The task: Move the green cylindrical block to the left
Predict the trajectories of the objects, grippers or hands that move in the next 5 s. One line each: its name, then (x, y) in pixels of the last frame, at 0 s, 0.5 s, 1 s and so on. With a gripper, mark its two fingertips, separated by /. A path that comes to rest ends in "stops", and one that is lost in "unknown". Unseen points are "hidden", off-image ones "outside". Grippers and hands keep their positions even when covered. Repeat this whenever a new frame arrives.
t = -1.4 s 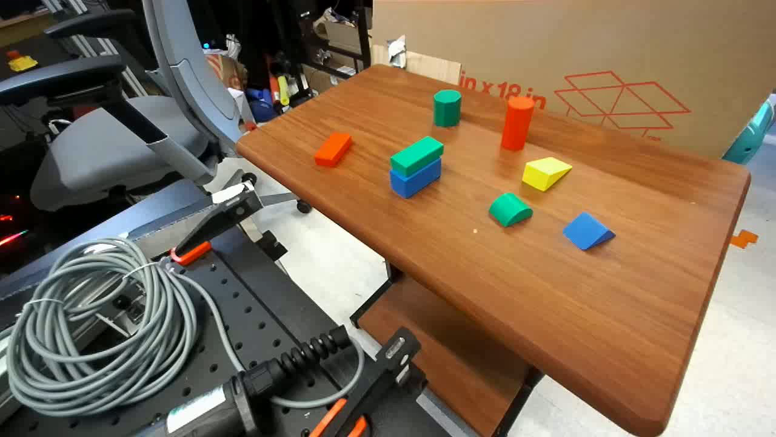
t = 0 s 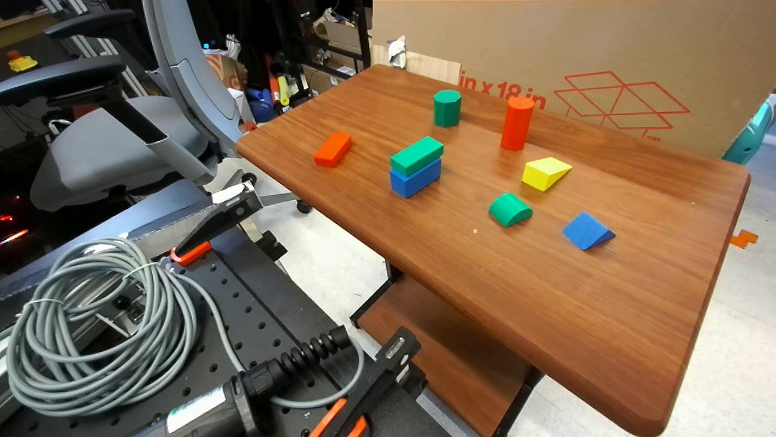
gripper: outside outside outside outside outside (484, 18)/(425, 8) (480, 67)/(428, 56) (483, 93)/(433, 80) (469, 109)/(421, 97) (460, 110)/(431, 105) (464, 100)/(441, 98)

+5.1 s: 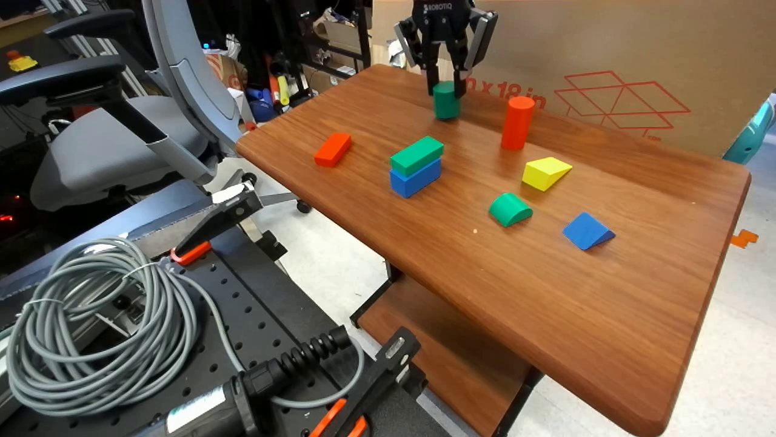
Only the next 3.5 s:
green cylindrical block: (446, 101) (411, 107) (376, 113) (347, 117) (348, 113) (354, 114) stops
gripper: (459, 97)/(436, 95) (387, 81)/(365, 80) (361, 103)/(339, 103) (359, 112)/(336, 111) (359, 105)/(336, 105) (372, 112)/(344, 112) (383, 90)/(332, 92) (351, 7)/(297, 0)

